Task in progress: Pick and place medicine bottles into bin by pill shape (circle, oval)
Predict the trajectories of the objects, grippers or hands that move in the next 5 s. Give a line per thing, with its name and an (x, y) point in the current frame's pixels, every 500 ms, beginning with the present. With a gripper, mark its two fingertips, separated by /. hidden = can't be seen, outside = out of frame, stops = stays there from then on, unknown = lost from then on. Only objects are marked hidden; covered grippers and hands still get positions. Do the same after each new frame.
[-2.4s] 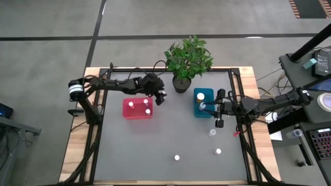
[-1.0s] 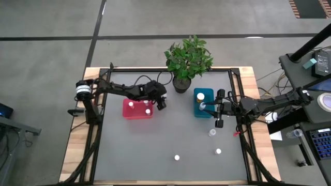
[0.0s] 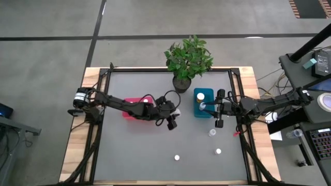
white medicine bottle: (176, 113) (180, 118) hidden hidden hidden (177, 120) stops
robot's left gripper: (176, 109)/(178, 113) (180, 114)/(182, 118) (177, 114)/(178, 118) (177, 116)/(179, 121) (177, 116)/(178, 121) (176, 114)/(178, 121) (173, 113)/(173, 122) (167, 109)/(167, 118) (162, 106)/(162, 114) (160, 105)/(160, 113) (159, 104)/(159, 113)
robot's right gripper: (203, 108)/(203, 104) (203, 109)/(203, 104) (203, 108)/(203, 104) (203, 108)/(203, 104) (203, 108)/(203, 104) (203, 108)/(203, 104) (200, 109)/(200, 105) (193, 119)/(193, 116) (189, 122)/(190, 119) (181, 125)/(182, 118) (175, 124)/(176, 116)

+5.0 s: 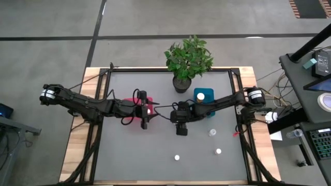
white medicine bottle: (177, 120) (177, 120) (179, 118) (184, 115) (200, 105) (208, 97) (209, 97) hidden hidden hidden hidden
robot's right gripper: (175, 124)/(176, 116) (173, 122)/(174, 116) (173, 121)/(174, 117) (179, 117)/(179, 113) (199, 104)/(201, 101) (209, 96)/(212, 93) (208, 94)/(211, 91) (205, 96)/(209, 93) (205, 95)/(209, 91) (204, 93)/(209, 89) (197, 107)/(201, 102)

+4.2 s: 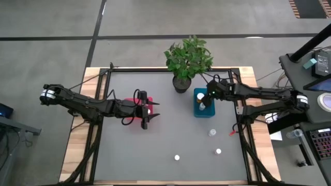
robot's left gripper: (159, 104)/(160, 113) (159, 104)/(160, 113) (160, 107)/(160, 115) (161, 117)/(161, 126) (174, 126)/(174, 135) (176, 145)/(175, 154) (179, 149)/(179, 158) (178, 151)/(177, 162) (181, 145)/(180, 156) (180, 149)/(180, 160) (178, 152)/(178, 162)
robot's right gripper: (205, 93)/(209, 89) (204, 96)/(208, 92) (192, 114)/(194, 107) (195, 120)/(195, 112) (202, 117)/(202, 109) (205, 116)/(205, 108) (205, 115)/(205, 107) (204, 117)/(204, 109) (203, 118)/(203, 111) (203, 117)/(203, 110) (202, 115)/(203, 108)

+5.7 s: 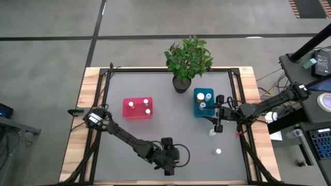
small white-capped bottle: hidden hidden hidden (172, 143) (157, 123) (143, 108) (138, 103) (139, 103) hidden hidden hidden
robot's left gripper: (178, 153)/(178, 161) (178, 154)/(178, 159) (177, 154)/(178, 157) (173, 140)/(173, 144) (160, 122)/(161, 126) (143, 106)/(145, 109) (137, 100)/(139, 103) (138, 100)/(140, 102) stops

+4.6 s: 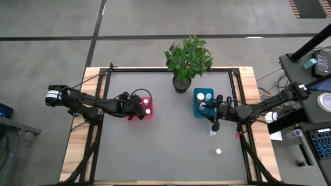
robot's left gripper: (139, 100)/(142, 103) (139, 99)/(142, 103) (139, 98)/(142, 101) (146, 92)/(148, 97) (148, 88)/(150, 93) stops
robot's right gripper: (200, 113)/(201, 106) (200, 113)/(201, 107) (200, 113)/(201, 106) (199, 116)/(199, 111) (201, 135)/(204, 132) (215, 139)/(221, 136) (211, 137)/(218, 133) (210, 136)/(215, 133) (209, 136)/(212, 134) (209, 127)/(213, 125) (209, 112)/(212, 109)

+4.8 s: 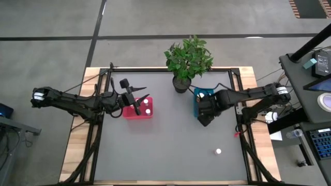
robot's right gripper: (208, 116)/(212, 113) (207, 109)/(210, 106) (207, 109)/(209, 106) (208, 111)/(210, 107) (206, 111)/(209, 107) (205, 110)/(209, 105) (202, 114)/(206, 109) (205, 134)/(210, 129) (216, 147)/(223, 142) (214, 155)/(222, 151) (216, 155)/(221, 152)

